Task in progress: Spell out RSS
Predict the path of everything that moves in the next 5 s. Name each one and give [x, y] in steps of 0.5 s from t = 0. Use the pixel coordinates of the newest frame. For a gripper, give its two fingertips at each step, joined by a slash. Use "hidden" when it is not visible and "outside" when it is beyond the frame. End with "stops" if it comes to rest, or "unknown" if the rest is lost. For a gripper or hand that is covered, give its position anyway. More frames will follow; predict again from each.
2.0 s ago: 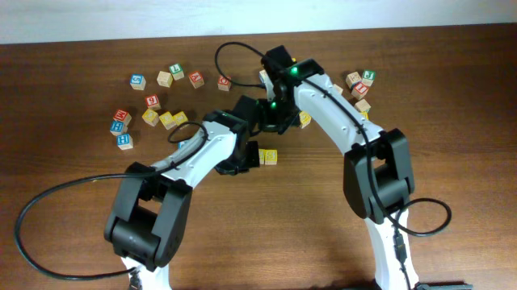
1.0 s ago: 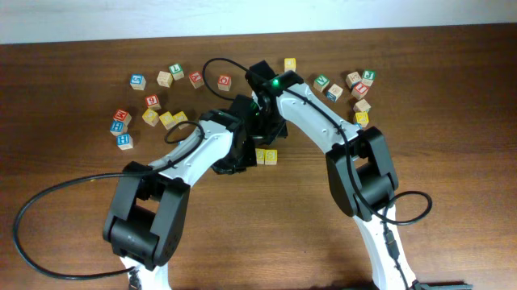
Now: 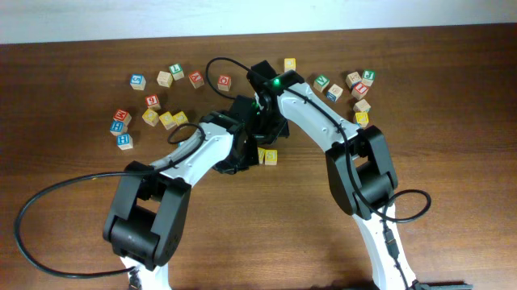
robot's left gripper: [244, 165]/[244, 165] [245, 165]/[245, 165] [246, 165]/[246, 165] [223, 136]/[223, 136] [228, 145]/[228, 145] [241, 153]/[241, 153] [241, 159]/[241, 159] [239, 158]/[239, 158] [244, 172]/[244, 172] [252, 169]/[252, 169] [250, 166]/[250, 166]
robot's right gripper: [256, 143]/[256, 143] [258, 144]/[258, 144] [258, 144]/[259, 144] [276, 130]/[276, 130] [296, 146]/[296, 146] [284, 155]/[284, 155] stops

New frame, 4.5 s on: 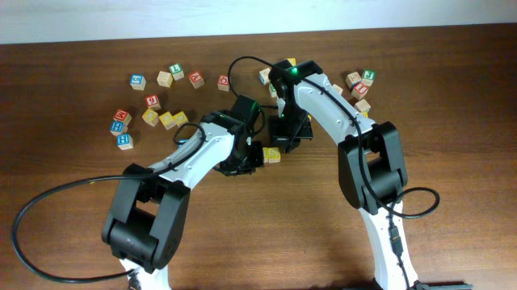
robot's left gripper: [252, 169]/[252, 169] [250, 166]/[250, 166] [249, 160]/[249, 160] [237, 153]/[237, 153] [238, 149]/[244, 148] [243, 152]/[246, 151] [245, 151]/[245, 151] [242, 151]/[242, 151] [241, 151]/[241, 151] [242, 147]/[242, 147] [223, 145]/[223, 145]
robot's right gripper: [282, 151]/[282, 151] [282, 151]/[282, 151] [282, 151]/[282, 151] [282, 151]/[282, 151] [282, 151]/[282, 151] [281, 151]/[281, 151] [281, 151]/[282, 151] [281, 151]/[282, 151] [279, 141]/[279, 141] [279, 141]/[279, 141] [283, 142]/[283, 142]

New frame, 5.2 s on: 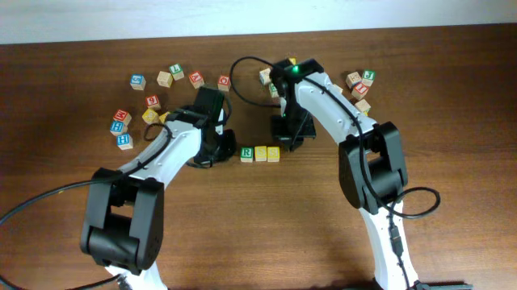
robot's left gripper: [227, 154]/[227, 154] [235, 158]/[235, 158] [241, 156]/[241, 156] [237, 160]/[237, 160] [219, 159]/[219, 159] [206, 161]/[206, 161] stops
robot's right gripper: [286, 149]/[286, 149] [282, 157]/[283, 157] [281, 156]/[281, 156] [282, 159]/[282, 159] [290, 174]/[290, 174] [281, 161]/[282, 161] [281, 163]/[281, 163] [277, 171]/[277, 171] [274, 169]/[274, 169] [273, 167]/[273, 167] [267, 169]/[267, 169]

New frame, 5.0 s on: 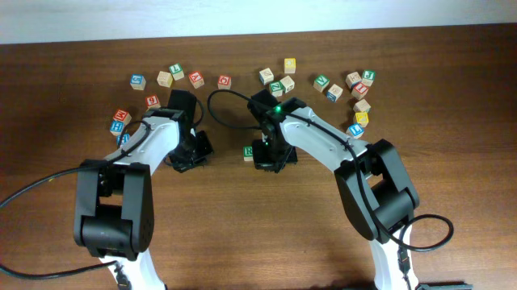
robot's left gripper: [202, 163]/[202, 163] [202, 163]/[202, 163] [202, 163]/[202, 163] [202, 163]/[202, 163] [202, 163]/[202, 163] [202, 163]/[202, 163] [204, 163]/[204, 163] [230, 156]/[230, 156] [233, 153]/[233, 153] [238, 154]/[238, 154] [240, 155]/[240, 155]
robot's right gripper: [267, 169]/[267, 169] [273, 177]/[273, 177] [275, 169]/[275, 169] [273, 167]/[273, 167] [272, 165]/[272, 165] [272, 165]/[272, 165] [288, 152]/[288, 152] [293, 156]/[293, 156] [280, 157]/[280, 157] stops

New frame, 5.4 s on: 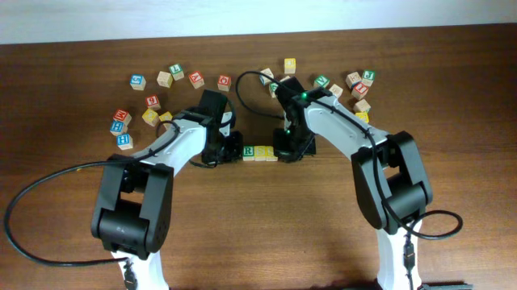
robot's left gripper: [237, 158]/[237, 158] [200, 151]/[200, 151] [177, 154]/[197, 147] [163, 156]/[200, 143] stops
robot's right gripper: [284, 160]/[284, 160] [310, 148]/[310, 148] [319, 124]/[325, 125] [285, 116]/[315, 119] [332, 141]/[379, 144] [343, 194]/[394, 191] [346, 193]/[397, 189] [349, 160]/[395, 154] [368, 162]/[416, 154] [365, 170]/[411, 163] [360, 171]/[405, 165]

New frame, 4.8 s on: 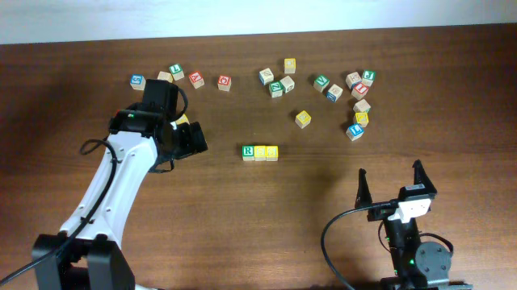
robot's left gripper: [162, 157]/[199, 144] [162, 157]/[199, 144] [162, 157]/[199, 144] [162, 157]/[199, 144] [162, 157]/[199, 144] [162, 157]/[199, 144] [163, 153]/[200, 140] [170, 129]/[211, 123] [150, 175]/[190, 171] [127, 184]/[170, 179] [132, 176]/[177, 179]

